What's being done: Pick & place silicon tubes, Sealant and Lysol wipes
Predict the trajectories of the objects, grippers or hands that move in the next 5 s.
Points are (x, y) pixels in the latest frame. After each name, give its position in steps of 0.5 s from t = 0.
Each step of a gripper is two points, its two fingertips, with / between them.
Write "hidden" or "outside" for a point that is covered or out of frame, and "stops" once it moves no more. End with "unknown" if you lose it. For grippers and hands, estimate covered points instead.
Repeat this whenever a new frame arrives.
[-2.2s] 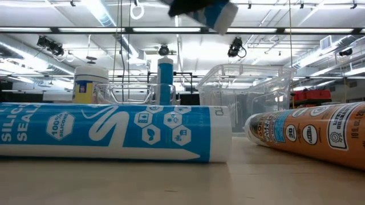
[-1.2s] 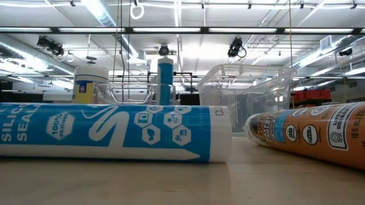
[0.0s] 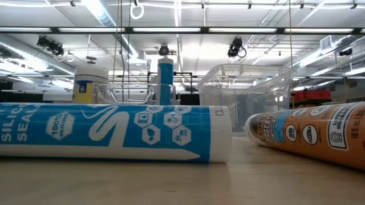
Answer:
blue and white silicone tube: hidden hidden hidden hidden hidden hidden hidden (194, 3) (185, 5) (172, 6) (159, 15)
robot's right gripper: outside outside outside outside outside outside outside outside outside (172, 12)/(179, 20) (192, 14)/(198, 22)

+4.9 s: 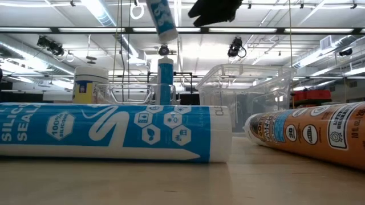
blue and white silicone tube: (160, 9) (156, 40) (159, 67) (163, 84) (164, 89) (164, 91) stops
robot's left gripper: outside (161, 13)/(164, 6) (172, 48)/(177, 42) (177, 63)/(182, 58) (174, 68)/(179, 64) (174, 70)/(180, 66) (173, 73)/(178, 69) (173, 72)/(178, 67) (166, 45)/(170, 39) (149, 8)/outside outside
robot's right gripper: (188, 16)/(194, 25) (202, 16)/(206, 24) (203, 17)/(208, 25) (205, 17)/(209, 24) (205, 17)/(209, 25) (206, 14)/(210, 22) (207, 14)/(210, 22) (207, 14)/(210, 22) (207, 15)/(211, 23) (208, 10)/(209, 21) (201, 25)/(201, 35)

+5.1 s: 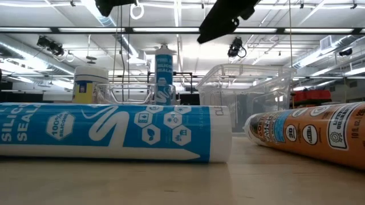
blue and white silicone tube: (108, 132) (108, 132) (108, 132) (108, 132) (107, 132) (106, 132) (103, 130) (95, 91) (92, 41) hidden hidden
robot's left gripper: outside (127, 0)/outside (128, 2)/outside (128, 4)/outside (127, 7)/outside (127, 9)/outside (127, 9)/outside outside outside outside outside
robot's right gripper: (200, 31)/(199, 41) (188, 1)/(181, 25) (172, 24)/(170, 48) (180, 109)/(179, 109) (164, 130)/(166, 127) (160, 150)/(161, 143) (161, 158)/(162, 151) (143, 86)/(146, 91) (145, 55)/(147, 65) outside outside

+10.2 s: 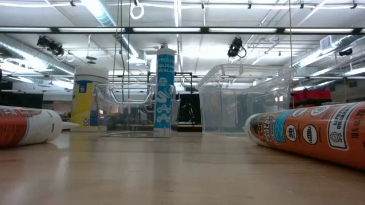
blue and white silicone tube: hidden (173, 5) (152, 10) (136, 22) (134, 42) (132, 69) (131, 86) (131, 90) stops
robot's left gripper: outside outside outside outside (140, 24)/(146, 18) (138, 51)/(144, 46) (136, 67)/(143, 62) (139, 75)/(146, 70) (142, 67)/(148, 61) (145, 34)/(150, 28) outside
robot's right gripper: outside outside outside/(209, 3) outside/(211, 6) outside/(211, 6) outside/(211, 6) outside/(211, 6) outside/(211, 6) outside/(212, 6) (209, 0)/(212, 8) outside/(222, 15)

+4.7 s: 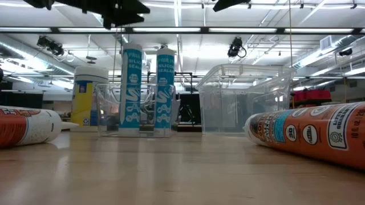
orange sealant tube: (311, 132) (311, 132) (311, 132) (311, 132) (311, 132) (314, 133) (319, 132) (318, 125) (304, 90) (290, 56) (270, 22)
robot's left gripper: (144, 18)/(150, 10) outside outside outside outside outside outside outside outside outside outside
robot's right gripper: outside/(214, 9) outside/(235, 18) outside/(260, 25) (259, 64)/(284, 77) (259, 118)/(283, 117) (254, 125)/(281, 124) (256, 140)/(283, 137) (256, 148)/(276, 147) (214, 129)/(233, 135) (206, 70)/(222, 83) outside/(222, 11)

